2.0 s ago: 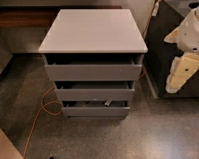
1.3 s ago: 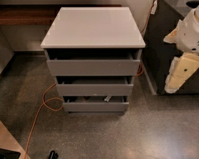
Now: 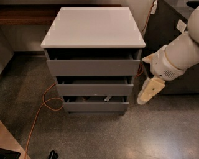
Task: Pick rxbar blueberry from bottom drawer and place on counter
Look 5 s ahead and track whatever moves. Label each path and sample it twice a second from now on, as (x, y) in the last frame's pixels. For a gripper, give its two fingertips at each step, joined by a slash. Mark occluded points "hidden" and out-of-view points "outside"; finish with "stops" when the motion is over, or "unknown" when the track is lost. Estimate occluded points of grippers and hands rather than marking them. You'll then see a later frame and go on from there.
robot gripper: (143, 60)/(140, 103) (132, 69)/(128, 108) (126, 74)/(119, 110) (122, 79)/(115, 112) (121, 83)/(113, 114) (120, 86)/(113, 116) (118, 89)/(113, 117) (118, 91)/(114, 118) (118, 93)/(114, 119) (117, 94)/(114, 119) (117, 94)/(114, 119)

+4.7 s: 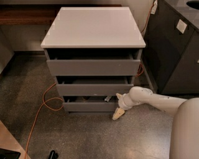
robot gripper: (117, 94)/(114, 119) (117, 94)/(114, 119) (116, 96)/(113, 120) (113, 99)/(110, 122) (111, 102)/(108, 123) (110, 103)/(106, 123) (109, 103)/(106, 123) (111, 101)/(108, 121) (113, 100)/(109, 119) (113, 99)/(110, 118) (113, 98)/(110, 117)

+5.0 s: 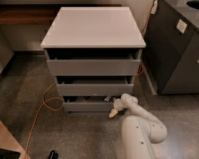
blue rxbar snack bar: (109, 98) (109, 98) (109, 99) (109, 100) (109, 102) (109, 102) (109, 103) (109, 109) (109, 113) stops
gray drawer: (96, 101) (96, 101) (96, 102) (95, 103) (95, 104) (95, 104) (95, 105) (95, 109) (95, 111) stops
orange soda can: (85, 96) (85, 96) (85, 97) (84, 98) (84, 99) (84, 100) (84, 101) (83, 107) (83, 110) stops
robot gripper: (113, 98)/(110, 117) (113, 100)/(109, 114) (112, 102)/(110, 111) (111, 104)/(110, 110) (110, 106)/(109, 111) (110, 106)/(109, 112) (110, 107)/(109, 113) (108, 114)/(108, 116) (106, 120)/(107, 122) (106, 125)/(106, 127) (107, 125)/(107, 127)

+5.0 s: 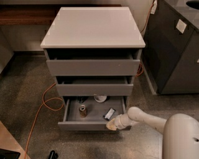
blue rxbar snack bar: (109, 114) (109, 114) (109, 114) (109, 113) (109, 113) (109, 113) (109, 114) (109, 114) (109, 115) (110, 117) (110, 119)
orange soda can: (83, 111) (83, 111) (83, 111) (83, 110) (83, 110) (83, 110) (83, 111) (83, 111) (83, 112) (83, 115) (82, 116)
dark blue soda can: (81, 97) (81, 97) (81, 97) (81, 97) (81, 97) (81, 97) (80, 97) (80, 98) (80, 98) (80, 100) (80, 102)
white bowl: (100, 97) (100, 97) (100, 96) (100, 96) (100, 96) (100, 96) (100, 96) (100, 97) (100, 98) (100, 100) (100, 101)
robot gripper: (107, 125)/(107, 127) (109, 122)/(109, 124) (110, 120)/(110, 122) (112, 117)/(112, 119) (114, 113)/(114, 115) (113, 113)/(113, 114) (112, 114)/(112, 116) (111, 116)/(111, 119) (109, 119)/(110, 121) (109, 122)/(110, 124) (109, 123)/(109, 125)

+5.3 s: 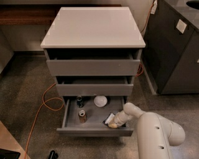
robot gripper: (108, 124)/(109, 126) (108, 124)/(109, 126) (108, 125)/(109, 127) (108, 128)/(109, 130) (111, 125)/(112, 128) (111, 126)/(111, 128) (110, 126)/(111, 128) (107, 126)/(110, 132) (106, 121)/(110, 132) (107, 112)/(111, 130) (106, 109)/(113, 130)

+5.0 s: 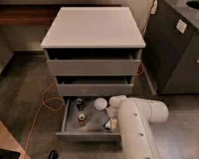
blue rxbar snack bar: (110, 123) (110, 123) (110, 123) (110, 123) (110, 123) (110, 123) (110, 123) (111, 122) (111, 122) (109, 120) (108, 118)
robot gripper: (106, 109)/(113, 130) (105, 109)/(114, 129) (104, 109)/(114, 129) (103, 111)/(114, 128) (104, 112)/(114, 128) (107, 117)/(112, 127) (109, 120)/(110, 125) (110, 120)/(111, 124) (110, 119)/(111, 124) (108, 117)/(109, 123) (107, 115)/(108, 120)

